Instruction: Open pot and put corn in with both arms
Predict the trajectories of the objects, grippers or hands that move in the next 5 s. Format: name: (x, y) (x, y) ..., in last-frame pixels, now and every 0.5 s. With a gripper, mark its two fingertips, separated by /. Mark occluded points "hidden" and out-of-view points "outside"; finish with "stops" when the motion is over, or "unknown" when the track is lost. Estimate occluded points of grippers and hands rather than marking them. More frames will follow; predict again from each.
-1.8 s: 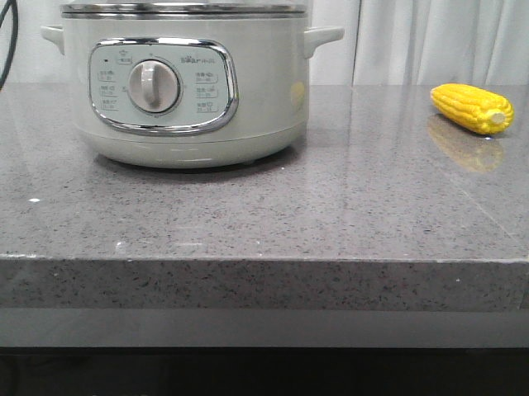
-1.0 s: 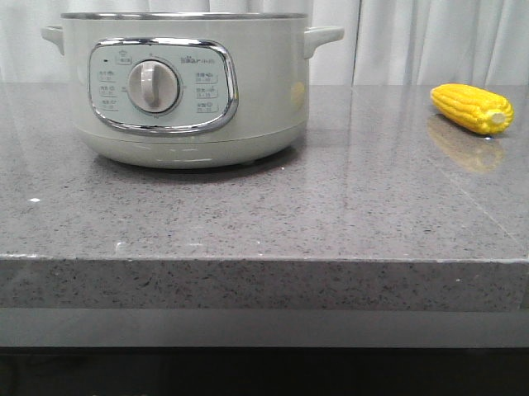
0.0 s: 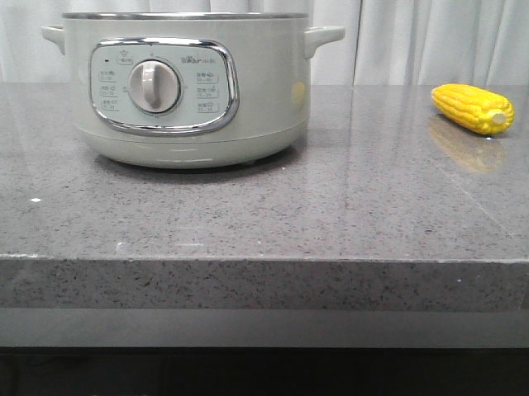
yellow corn cob: (472, 109) (472, 109) (472, 109) (472, 109) (472, 97) (472, 53) hidden hidden (203, 10) hidden hidden
robot's right gripper: outside outside (485, 62)/outside (449, 96)/(494, 97) (450, 112)/(481, 112) (439, 36)/(471, 35) outside outside (207, 24)/(240, 30) (201, 25)/(244, 32) outside

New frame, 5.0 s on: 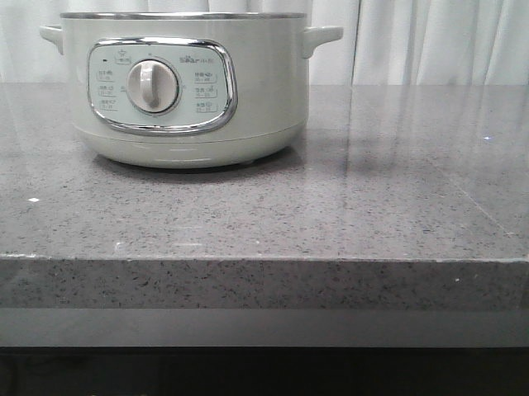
glass pot lid with steel rim: hidden hidden hidden hidden hidden hidden hidden (172, 1) (176, 2) (182, 4) (184, 5)

